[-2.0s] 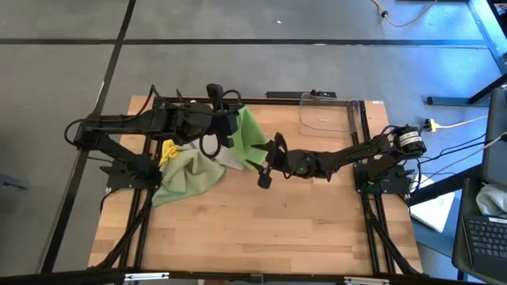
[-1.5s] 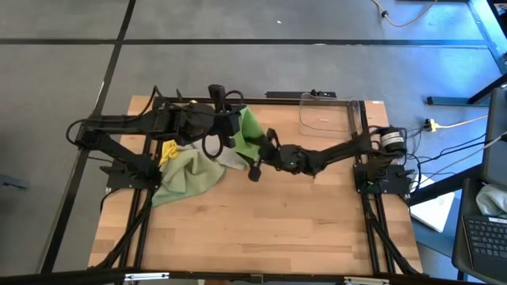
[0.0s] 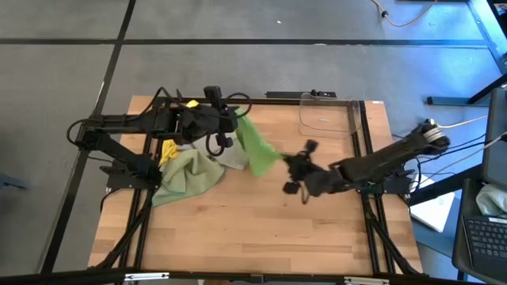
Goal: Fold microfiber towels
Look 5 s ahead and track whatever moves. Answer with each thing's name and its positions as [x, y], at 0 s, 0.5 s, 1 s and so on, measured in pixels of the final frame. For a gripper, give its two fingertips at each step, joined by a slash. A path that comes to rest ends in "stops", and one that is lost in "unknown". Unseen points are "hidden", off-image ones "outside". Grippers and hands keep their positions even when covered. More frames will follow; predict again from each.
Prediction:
bright green microfiber towel: [257, 146] [271, 134] [281, 120] [277, 158] [269, 209] [263, 205] [261, 201] [260, 197] stops
robot's left gripper: [239, 108]/[239, 108] [249, 108]/[249, 108] [248, 89]/[248, 89] [243, 134]/[243, 134] [235, 165]/[235, 165] [240, 152]/[240, 152] [241, 146]/[241, 146] [230, 172]/[230, 172] [228, 183]/[228, 183] [226, 189]/[226, 191] [225, 198]/[224, 203]
robot's right gripper: [281, 153]/[281, 153] [313, 121]/[313, 121] [321, 110]/[321, 109] [308, 174]/[308, 173] [311, 199]/[311, 199] [310, 175]/[310, 175] [300, 175]/[300, 175] [290, 202]/[290, 202] [291, 214]/[291, 214] [294, 220]/[293, 215] [292, 219]/[291, 210]

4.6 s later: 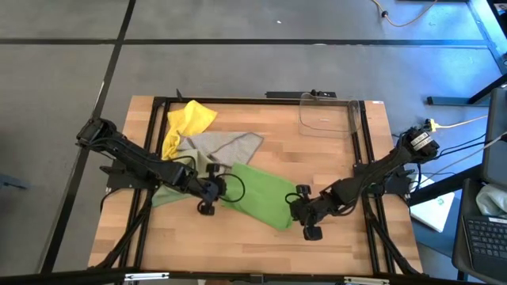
robot's left gripper: [226, 190]/[226, 194] [223, 201]/[222, 206] [216, 197]/[215, 201] [217, 196]/[216, 200] [218, 193]/[218, 197] [218, 192]/[218, 196] [218, 192]/[218, 196] [224, 188]/[223, 193] [254, 195]/[253, 200] stops
robot's right gripper: [294, 221]/[293, 215] [290, 216]/[290, 207] [292, 218]/[291, 213] [288, 231]/[285, 224] [284, 231]/[282, 224] [287, 226]/[287, 225] [294, 232]/[293, 228] [302, 229]/[300, 224] [305, 219]/[304, 213] [304, 220]/[298, 210] [300, 218]/[295, 211]

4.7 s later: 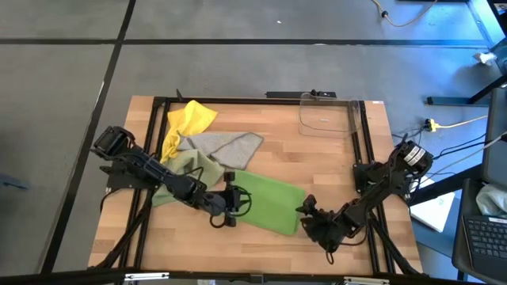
bright green microfiber towel: [262, 201] [262, 202] [262, 202] [263, 202] [263, 202] [262, 201] [261, 199] [256, 199] [245, 198] [239, 197] [235, 197]
robot's left gripper: [251, 195]/[251, 199] [251, 194]/[252, 198] [257, 199]/[257, 204] [258, 200]/[258, 205] [258, 201]/[258, 206] [258, 201]/[258, 205] [257, 203]/[257, 208] [248, 217]/[248, 222] [232, 221]/[233, 226] [229, 212]/[230, 217] [225, 217]/[226, 222]
robot's right gripper: [300, 219]/[295, 209] [300, 218]/[295, 211] [301, 234]/[295, 226] [295, 238]/[290, 229] [292, 234]/[290, 230] [290, 228]/[290, 228] [289, 224]/[289, 224] [270, 217]/[270, 216] [250, 206]/[250, 205] [237, 206]/[237, 206] [224, 203]/[223, 203]

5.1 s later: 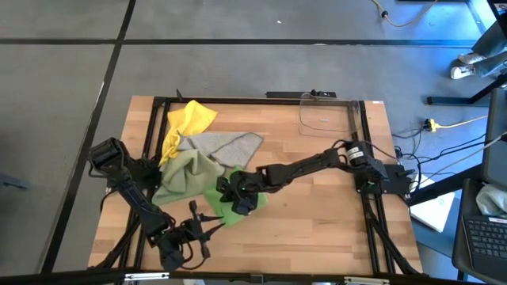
robot's left gripper: [224, 218]/[226, 223] [224, 218]/[226, 223] [224, 218]/[226, 223] [224, 218]/[226, 223] [223, 219]/[224, 224] [223, 219]/[224, 224] [223, 219]/[224, 224] [226, 218]/[227, 223] [236, 214]/[236, 219] [239, 205]/[238, 215] [232, 208]/[231, 219]
robot's right gripper: [221, 201]/[221, 201] [211, 189]/[211, 189] [212, 191]/[210, 190] [210, 161]/[206, 155] [250, 190]/[247, 183] [261, 202]/[257, 195] [266, 198]/[263, 190] [279, 194]/[277, 187] [293, 179]/[294, 173] [294, 187]/[295, 182] [270, 206]/[268, 197]

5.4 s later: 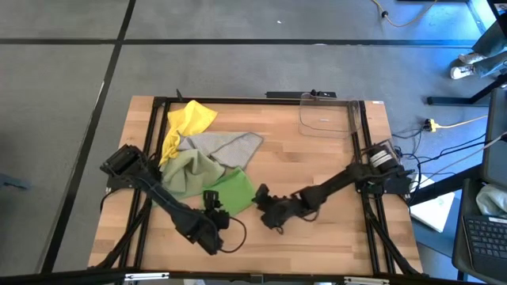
bright green microfiber towel: [229, 195] [228, 194] [229, 194] [230, 193] [232, 190] [249, 171] [276, 134] [300, 97] [310, 88] [316, 88] [317, 99]
robot's left gripper: [222, 205]/[222, 215] [216, 209]/[216, 219] [230, 213]/[231, 224] [235, 210]/[234, 221] [229, 202]/[228, 213] [224, 187]/[229, 196] [223, 191]/[230, 201] [213, 189]/[220, 198] stops
robot's right gripper: [257, 206]/[251, 199] [252, 198]/[246, 192] [250, 196]/[250, 196] [251, 197]/[251, 196] [254, 191]/[254, 191] [262, 162]/[262, 162] [286, 118]/[286, 117] [314, 82]/[314, 82] [325, 68]/[326, 68] [333, 67]/[333, 66] [329, 87]/[329, 86]

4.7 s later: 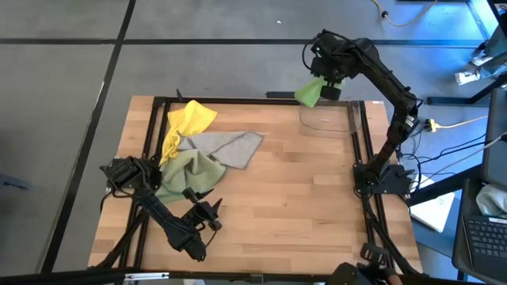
bright green microfiber towel: [318, 90] [316, 105] [318, 115] [322, 117] [322, 114] [321, 111] [320, 108] [325, 118] [326, 118] [319, 110] [319, 111]
robot's left gripper: [214, 189]/[221, 198] [214, 190]/[221, 199] [214, 190]/[221, 199] [214, 191]/[221, 199] [214, 190]/[221, 199] [214, 190]/[221, 199] [214, 190]/[222, 199] [215, 191]/[222, 200] [217, 188]/[224, 197] [221, 143]/[232, 149] [274, 138]/[276, 147]
robot's right gripper: [331, 76]/[331, 76] [327, 95]/[327, 94] [328, 115]/[329, 115] [339, 112]/[339, 112] [340, 114]/[340, 114] [333, 99]/[333, 98] [329, 98]/[329, 97] [332, 114]/[332, 114] [334, 111]/[334, 111] [329, 99]/[330, 99] [329, 101]/[329, 100]

